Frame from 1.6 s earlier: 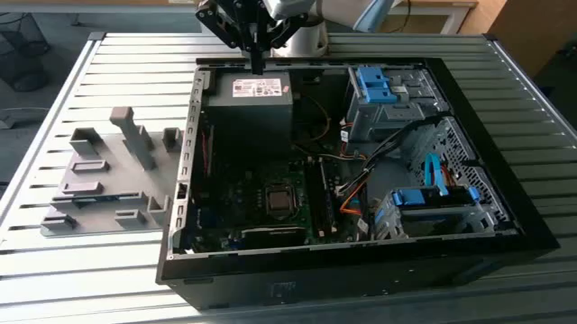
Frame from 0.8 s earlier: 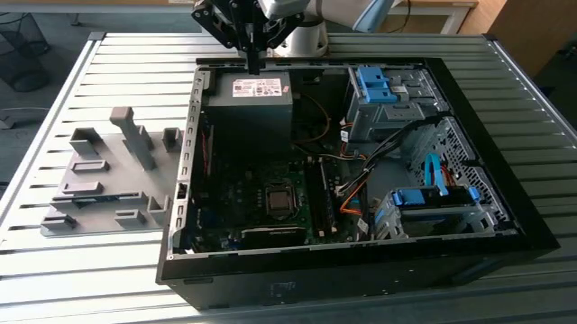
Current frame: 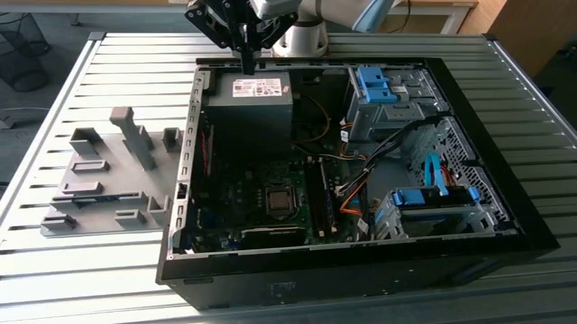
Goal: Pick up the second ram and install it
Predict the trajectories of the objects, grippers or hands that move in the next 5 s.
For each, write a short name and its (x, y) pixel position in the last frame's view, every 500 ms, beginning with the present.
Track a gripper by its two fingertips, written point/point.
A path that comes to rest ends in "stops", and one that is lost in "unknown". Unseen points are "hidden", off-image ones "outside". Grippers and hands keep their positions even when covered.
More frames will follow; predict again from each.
gripper: (250, 75)/(250, 75) (249, 75)/(249, 75) (249, 75)/(248, 75) (248, 75)/(248, 75) (247, 75)/(247, 75) (246, 75)/(246, 75) (245, 75)/(245, 75) (245, 75)/(245, 75) (244, 75)/(244, 75) (242, 75)/(242, 75) (236, 75)/(235, 75)

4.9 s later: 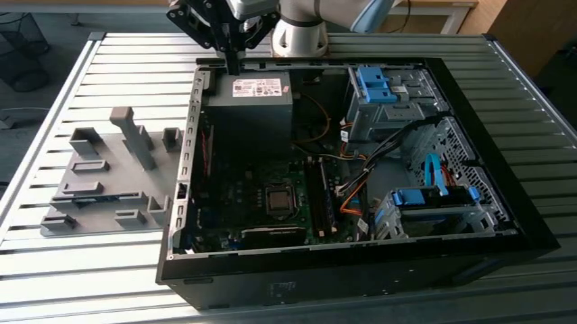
gripper: (236, 75)/(236, 75) (235, 75)/(235, 75) (234, 75)/(234, 75) (233, 75)/(233, 75) (232, 75)/(232, 75) (228, 75)/(228, 75) (227, 75)/(227, 75) stops

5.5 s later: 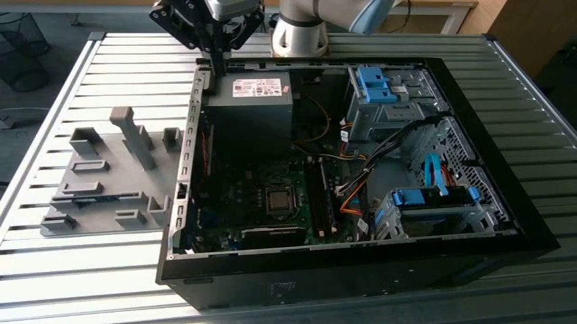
gripper: (222, 75)/(222, 75) (221, 76)/(220, 76) (220, 76)/(220, 76) (219, 76)/(219, 76) (218, 76)/(218, 76) (217, 76)/(217, 76) (216, 76)/(216, 76) (215, 76)/(215, 76) (214, 76)/(214, 76) stops

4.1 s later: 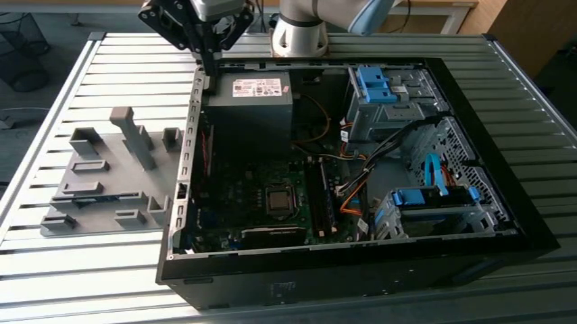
gripper: (214, 76)/(214, 76) (212, 76)/(212, 76) (210, 76)/(209, 76) (208, 76)/(208, 76) (206, 76)/(206, 76) (204, 77)/(204, 77) (203, 77)/(202, 77) (201, 77)/(201, 77) stops

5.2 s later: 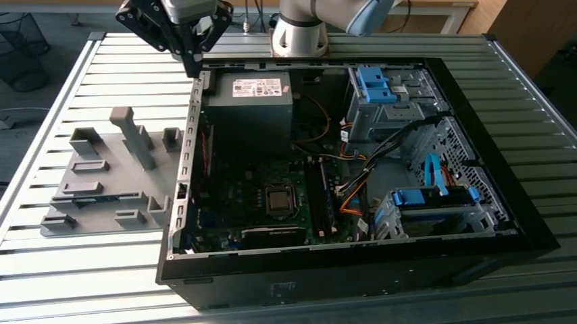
gripper: (196, 77)/(196, 77) (196, 77)/(196, 77) (195, 77)/(195, 77) (192, 77)/(192, 77) (190, 78)/(190, 78) (188, 78)/(188, 78) (187, 78)/(187, 78) (186, 78)/(186, 78) (185, 78)/(184, 78) (183, 78)/(183, 78) (175, 79)/(175, 79)

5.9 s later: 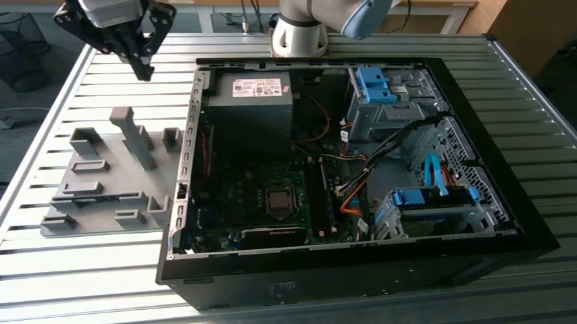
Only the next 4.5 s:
gripper: (149, 80)/(149, 80) (135, 80)/(135, 80) (127, 81)/(126, 81) (117, 81)/(117, 81) (109, 82)/(109, 82) (104, 87)/(104, 87) (97, 92)/(97, 92) (81, 96)/(81, 96) (69, 99)/(69, 99) (62, 107)/(62, 107)

